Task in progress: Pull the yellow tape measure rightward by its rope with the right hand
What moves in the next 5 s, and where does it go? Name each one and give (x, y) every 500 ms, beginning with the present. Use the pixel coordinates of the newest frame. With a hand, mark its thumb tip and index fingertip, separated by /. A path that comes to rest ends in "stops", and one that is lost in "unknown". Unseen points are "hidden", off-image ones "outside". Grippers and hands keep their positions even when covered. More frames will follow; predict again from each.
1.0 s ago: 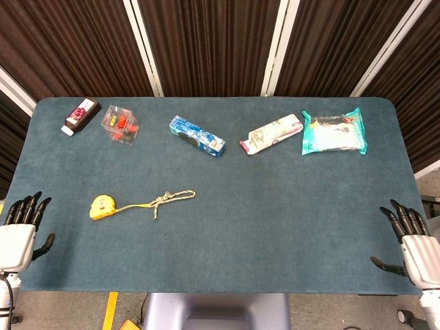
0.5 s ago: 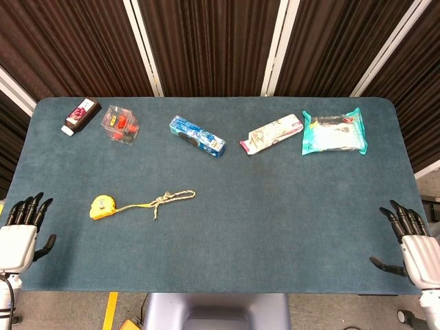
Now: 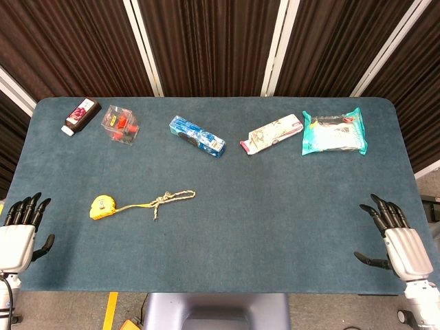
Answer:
left robot hand: (53, 234)/(49, 199) (51, 234)/(47, 198) (46, 234)/(41, 197) (46, 233)/(41, 197) (42, 233)/(36, 197) (41, 233)/(34, 197) (38, 232)/(31, 196) (37, 232)/(29, 196) (36, 232)/(27, 196) stops
right robot hand: (355, 253)/(360, 205) (295, 225)/(285, 184) (233, 217)/(223, 185) (221, 199)/(216, 180) (206, 202)/(201, 186) (198, 204)/(194, 190) (191, 205)/(189, 193) (190, 202)/(188, 195) stops

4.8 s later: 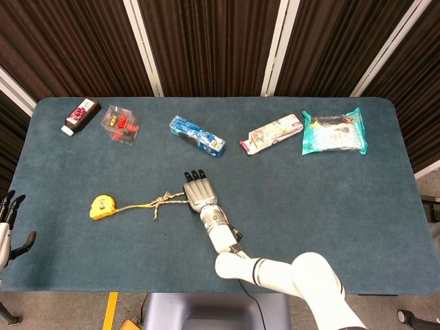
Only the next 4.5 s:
yellow tape measure: (103, 207) (104, 207) (106, 208) (116, 208) (141, 209) (186, 212) (235, 213) (250, 214) stops
knotted beige rope: (170, 201) (173, 201) (177, 201) (187, 200) (211, 203) (259, 205) (311, 202) (321, 212) (320, 216) (320, 217)
left robot hand: (34, 232)/(25, 195) (36, 232)/(26, 196) (37, 232)/(28, 196) (38, 232)/(30, 196) (42, 233)/(35, 197) (48, 233)/(44, 197) (54, 234)/(51, 199) stops
right robot hand: (189, 202)/(186, 197) (194, 201)/(191, 197) (199, 199)/(197, 196) (211, 198)/(209, 195) (237, 202)/(234, 199) (287, 204)/(284, 201) (339, 200)/(338, 196) (344, 210)/(340, 185) (360, 218)/(370, 176) (372, 221)/(393, 171)

